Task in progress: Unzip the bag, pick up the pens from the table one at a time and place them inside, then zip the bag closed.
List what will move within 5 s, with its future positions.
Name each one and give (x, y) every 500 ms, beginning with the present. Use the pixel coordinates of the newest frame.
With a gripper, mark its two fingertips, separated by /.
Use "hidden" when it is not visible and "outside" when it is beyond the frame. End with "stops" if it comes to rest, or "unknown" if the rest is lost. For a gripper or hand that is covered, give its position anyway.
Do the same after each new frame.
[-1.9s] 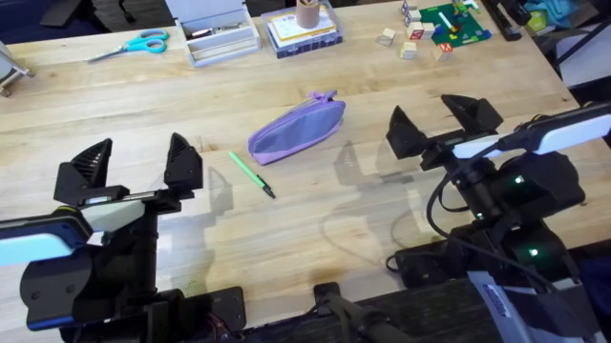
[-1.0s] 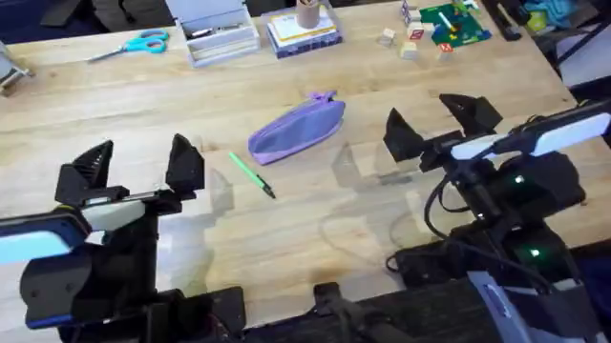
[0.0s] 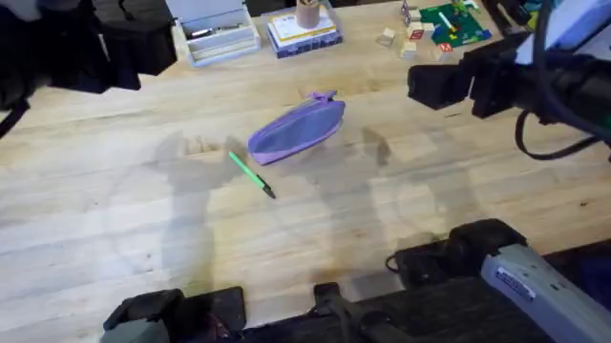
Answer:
robot's left gripper: (72, 12)/(154, 24) (175, 56)/(220, 99) (246, 94)/(264, 135) (262, 114)/(274, 148) (265, 123)/(270, 138) (267, 128)/(267, 128) stops
robot's right gripper: (413, 65)/(466, 49) (410, 70)/(462, 52) (410, 71)/(463, 50) (410, 73)/(462, 51) (401, 74)/(450, 51) (361, 75)/(394, 51) (311, 73)/(340, 61) (302, 88)/(331, 78) (300, 95)/(320, 88) (312, 98)/(312, 97) (313, 88)/(313, 88)

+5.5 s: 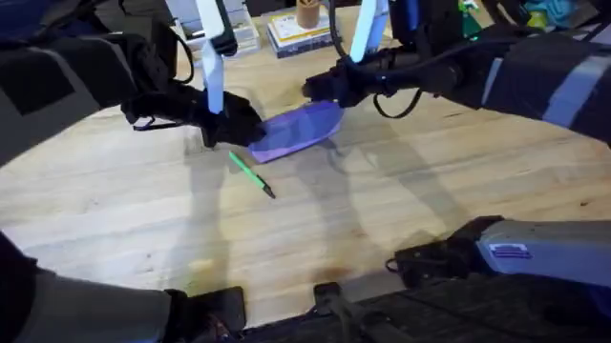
robot's right gripper: (304, 88)/(305, 87) (300, 73)/(336, 60) (307, 69)/(344, 54) (300, 97)/(332, 84) (308, 100)/(330, 90) (318, 101)/(326, 97) (320, 101)/(320, 101) (316, 95)/(317, 95) (302, 97)/(302, 97) (272, 106)/(272, 105) (237, 115)/(237, 115)

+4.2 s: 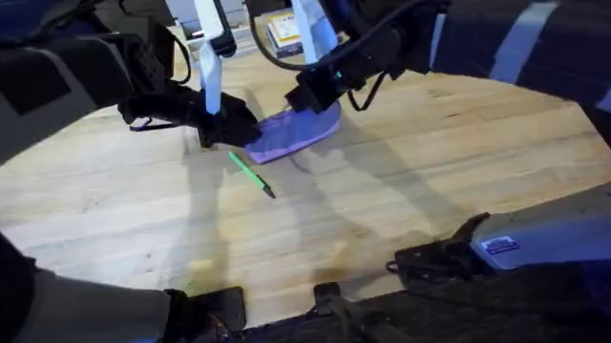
robot's left gripper: (264, 128)/(264, 128) (261, 129)/(261, 129) (263, 128)/(263, 128) (263, 128)/(263, 128) (260, 111)/(270, 142) (254, 105)/(268, 139) (209, 82)/(231, 119) (203, 79)/(226, 118) stops
robot's right gripper: (292, 101)/(292, 101) (263, 108)/(263, 108) (237, 113)/(237, 113) (253, 110)/(283, 87) (288, 93)/(331, 68) (298, 101)/(333, 63) (308, 98)/(316, 36) (311, 87)/(311, 66) (307, 97)/(307, 97) (301, 108)/(301, 108) (294, 120)/(294, 120)

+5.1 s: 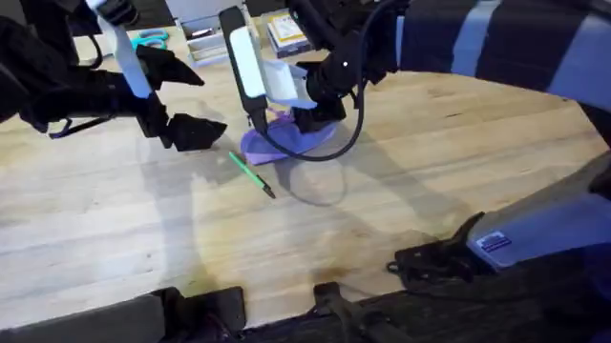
robot's right gripper: (295, 122)/(293, 117) (298, 138)/(286, 95) (299, 132)/(286, 86) (291, 98)/(304, 38) (280, 81)/(317, 43) (286, 89)/(324, 55) (308, 106)/(319, 48) (316, 100)/(308, 63) (304, 103)/(303, 103) (300, 120)/(300, 120) (293, 110)/(293, 109)

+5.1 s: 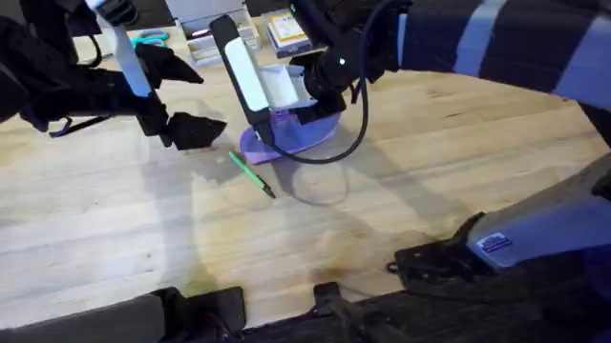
robot's left gripper: (203, 78)/(225, 117) (202, 77)/(225, 116) (202, 77)/(225, 116) (202, 77)/(225, 116) (201, 76)/(224, 115) (194, 77)/(219, 116) (192, 79)/(214, 122) (161, 97)/(183, 140) (156, 99)/(178, 142) stops
robot's right gripper: (293, 110)/(293, 109) (290, 127)/(290, 127) (299, 147)/(281, 107) (299, 143)/(281, 101) (298, 131)/(290, 72) (266, 147)/(286, 95) (244, 155)/(284, 124) (234, 198)/(272, 162) (235, 196)/(272, 166) (237, 197)/(272, 172) (253, 185)/(254, 184)

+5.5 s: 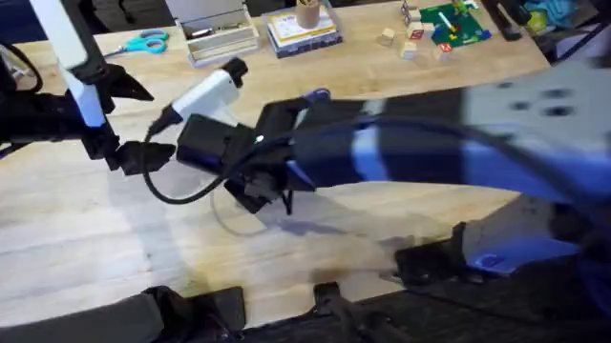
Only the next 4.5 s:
green pen: hidden hidden hidden (334, 93) (338, 96) (335, 105) (326, 111) (316, 114) (304, 117) (291, 127)
robot's right gripper: (258, 184)/(258, 184) (276, 122)/(276, 122) (328, 89)/(328, 89) (352, 92)/(352, 91) (354, 91)/(353, 90) (355, 91)/(354, 91) (346, 110)/(346, 110) (327, 109)/(326, 109) (311, 115)/(311, 115) (314, 136)/(290, 104)

